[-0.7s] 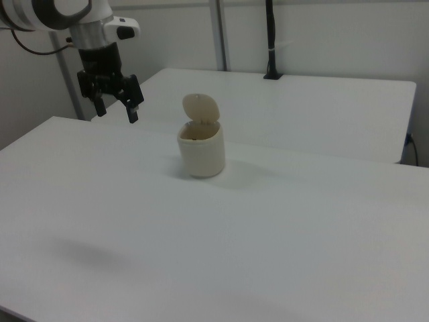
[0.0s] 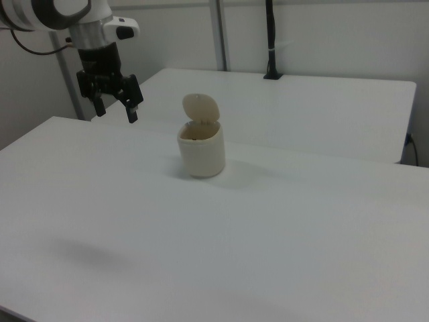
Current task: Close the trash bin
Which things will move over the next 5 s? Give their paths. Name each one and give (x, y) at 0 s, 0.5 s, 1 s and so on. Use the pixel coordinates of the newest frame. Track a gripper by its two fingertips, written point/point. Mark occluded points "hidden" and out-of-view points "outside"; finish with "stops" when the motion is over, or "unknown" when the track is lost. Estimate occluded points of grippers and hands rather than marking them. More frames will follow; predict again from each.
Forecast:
cream trash bin lid: (201, 108) (201, 108) (201, 108) (201, 108) (201, 108) (201, 108) (201, 108) (201, 108) (202, 114) (202, 120) (202, 125)
gripper: (134, 121)/(105, 115) (134, 121)/(105, 116) (141, 113)/(124, 108) (163, 92)/(163, 92) (191, 75)/(191, 75) (201, 84)/(201, 83) (204, 88)/(204, 88) (204, 92)/(204, 92) (204, 94)/(204, 94) (203, 110)/(203, 109) (202, 123)/(202, 123)

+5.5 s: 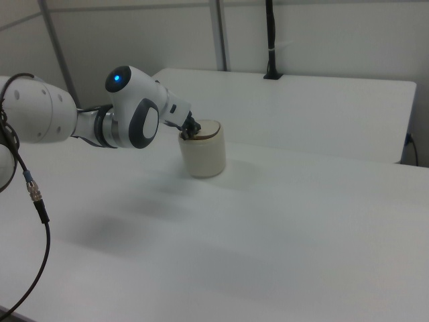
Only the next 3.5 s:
gripper: (199, 128)/(198, 128) (197, 134)/(197, 133) (185, 108)/(185, 108) (139, 107)/(134, 95) (115, 122)/(103, 104) (138, 123)/(107, 115) (152, 120)/(121, 114) (149, 118)/(118, 111)

